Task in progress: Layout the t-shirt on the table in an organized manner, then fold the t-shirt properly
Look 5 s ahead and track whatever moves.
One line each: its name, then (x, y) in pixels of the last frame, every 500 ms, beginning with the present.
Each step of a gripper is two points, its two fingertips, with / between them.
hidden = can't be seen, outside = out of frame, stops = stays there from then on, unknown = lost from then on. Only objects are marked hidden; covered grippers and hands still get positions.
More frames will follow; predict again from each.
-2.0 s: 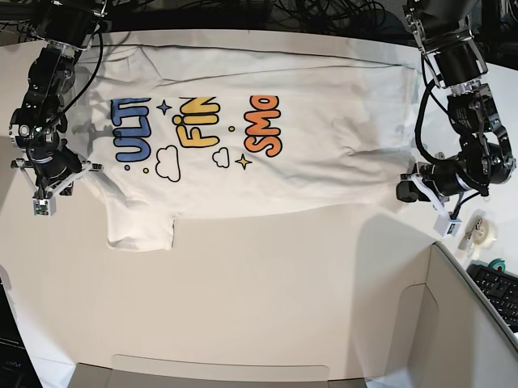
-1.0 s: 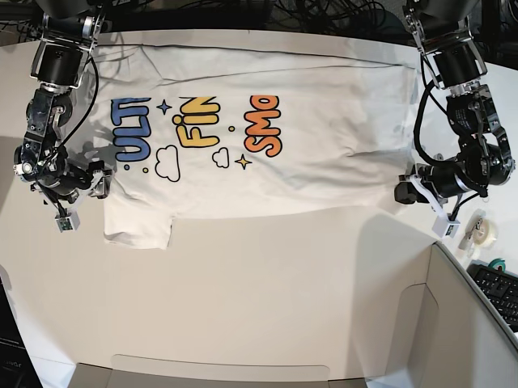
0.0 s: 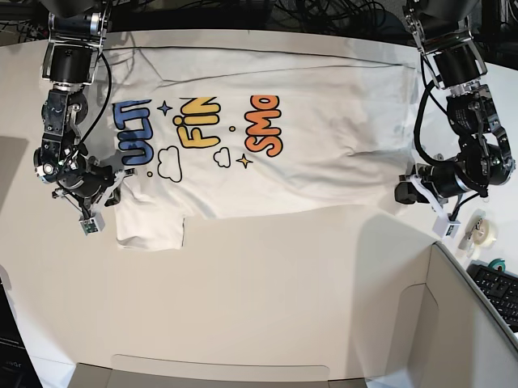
white printed t-shirt: (248, 136) (240, 131) (234, 117) (229, 102) (226, 95) stops
robot's left gripper: (394, 198)/(394, 198) (404, 206)/(403, 206) (402, 172)/(401, 171) (408, 145)/(407, 144) (406, 126)/(405, 125) (410, 121)/(398, 113) stops
robot's right gripper: (120, 188)/(118, 188) (93, 181)/(91, 182) (80, 168)/(78, 168) (66, 130)/(64, 131) (68, 122)/(66, 123) (69, 117)/(67, 117) (84, 109)/(64, 114) (69, 129)/(48, 131) (55, 135)/(39, 125) (58, 149)/(43, 139) (81, 158)/(68, 147)

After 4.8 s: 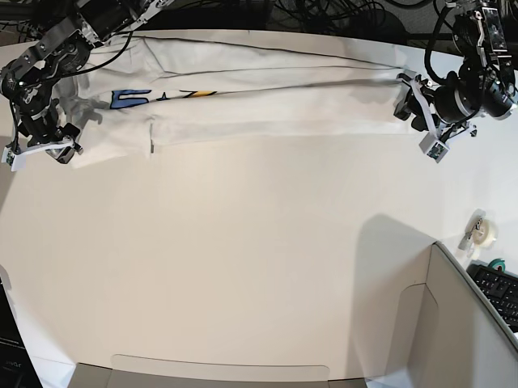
robot's left gripper: (410, 121)/(396, 111) (410, 121)/(396, 111) (410, 121)/(396, 111) (409, 120)/(395, 111) (410, 116)/(396, 108) (411, 120)/(397, 112) (411, 123)/(398, 115) (444, 127)/(428, 123) (427, 106)/(415, 108) (411, 107)/(398, 108) (404, 107)/(395, 107)
robot's right gripper: (75, 155)/(61, 145) (92, 156)/(79, 145) (89, 160)/(88, 159) (129, 122)/(128, 122) (124, 91)/(123, 92) (127, 97)/(118, 99) (156, 104)/(138, 112) (113, 119)/(94, 122) (109, 122)/(90, 125) (102, 126)/(82, 127) (98, 125)/(78, 126)

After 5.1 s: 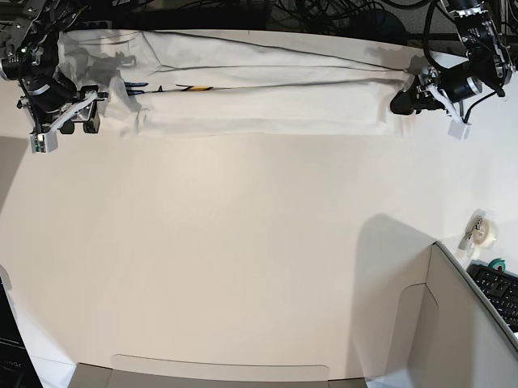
white printed t-shirt: (223, 88) (203, 88) (182, 88) (175, 88) (171, 86) stops
robot's left gripper: (402, 105)/(396, 105) (379, 118)/(377, 117) (293, 95)/(291, 93) (246, 99)/(245, 98) (232, 98)/(231, 97) (217, 94)/(217, 92) (216, 105)/(215, 103) (212, 105)/(203, 84) (228, 120)/(219, 102) (240, 118)/(231, 101) (238, 117)/(229, 100)
robot's right gripper: (100, 123)/(79, 123) (80, 119)/(58, 117) (29, 98)/(9, 94) (14, 86)/outside (16, 86)/outside (24, 82)/(4, 78) (24, 83)/(4, 78) (24, 82)/(5, 77) (35, 91)/(14, 90) (49, 88)/(29, 83) (63, 91)/(51, 84)

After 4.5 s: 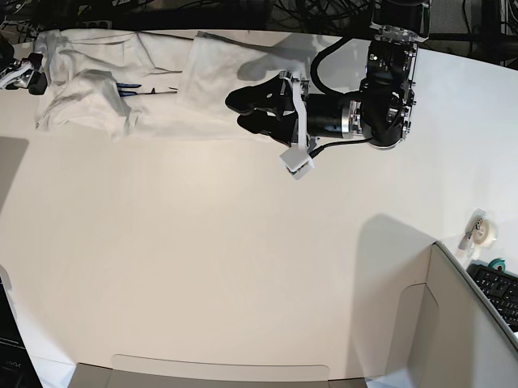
white printed t-shirt: (170, 86) (170, 87) (170, 88) (169, 92) (181, 102) (213, 105) (235, 105) (241, 108) (247, 112) (251, 115) (249, 118)
robot's left gripper: (240, 118)/(231, 101) (238, 117)/(229, 100) (245, 122)/(236, 108) (345, 135)/(335, 127) (353, 96)/(341, 88) (339, 91)/(327, 82) (336, 93)/(324, 85) (333, 95)/(321, 87) (332, 95)/(321, 88) (332, 96)/(321, 88) (332, 101)/(321, 94)
robot's right gripper: (49, 88)/(29, 83) (63, 91)/(51, 84) (76, 94)/(66, 89) (74, 104)/(73, 103) (77, 132)/(76, 133) (175, 121)/(173, 122) (230, 116)/(229, 118) (241, 119)/(239, 120) (260, 127)/(259, 129) (262, 145)/(260, 146) (267, 151)/(266, 152)

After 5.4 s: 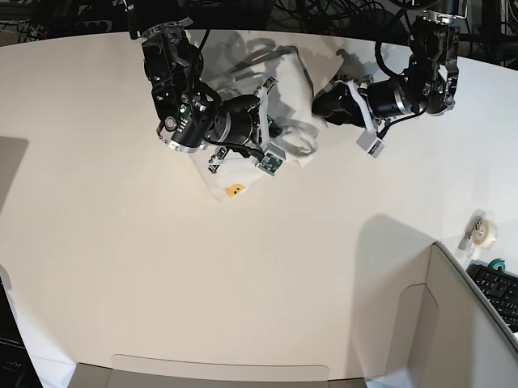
robot's left gripper: (332, 106)/(321, 100) (333, 111)/(322, 105) (333, 111)/(322, 105) (333, 111)/(322, 105) (379, 135)/(373, 132) (319, 159)/(318, 158) (251, 133)/(250, 133) (304, 102)/(304, 101) (324, 121)/(323, 120) (271, 68)/(271, 68) (280, 65)/(280, 65)
robot's right gripper: (271, 126)/(270, 127) (269, 122)/(262, 130) (301, 114)/(283, 144) (299, 136)/(278, 165) (202, 174)/(202, 174) (172, 181)/(172, 181) (169, 182)/(168, 182) (159, 182)/(158, 182) (179, 203)/(179, 203) (221, 224)/(221, 224) (227, 196)/(226, 196)

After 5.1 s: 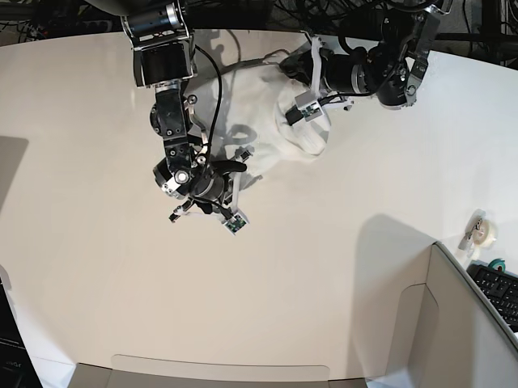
white printed t-shirt: (249, 120) (250, 140) (245, 156) (245, 156) (250, 147) (243, 152) (220, 147) (225, 136) (219, 127) stops
robot's left gripper: (286, 68)/(286, 67) (320, 108)/(320, 108) (309, 137)/(309, 137) (313, 137)/(312, 137) (319, 141)/(319, 140) (309, 157)/(309, 156) (283, 148)/(282, 147) (278, 159)/(278, 158) (242, 164)/(242, 164) (241, 176)/(241, 175) (306, 262)/(295, 249)
robot's right gripper: (223, 192)/(223, 192) (180, 170)/(180, 170) (180, 121)/(179, 121) (180, 206)/(180, 206) (176, 161)/(176, 161) (164, 123)/(163, 123) (143, 184)/(142, 184) (157, 138)/(157, 138) (183, 99)/(183, 99) (183, 93)/(182, 93) (164, 88)/(164, 88)

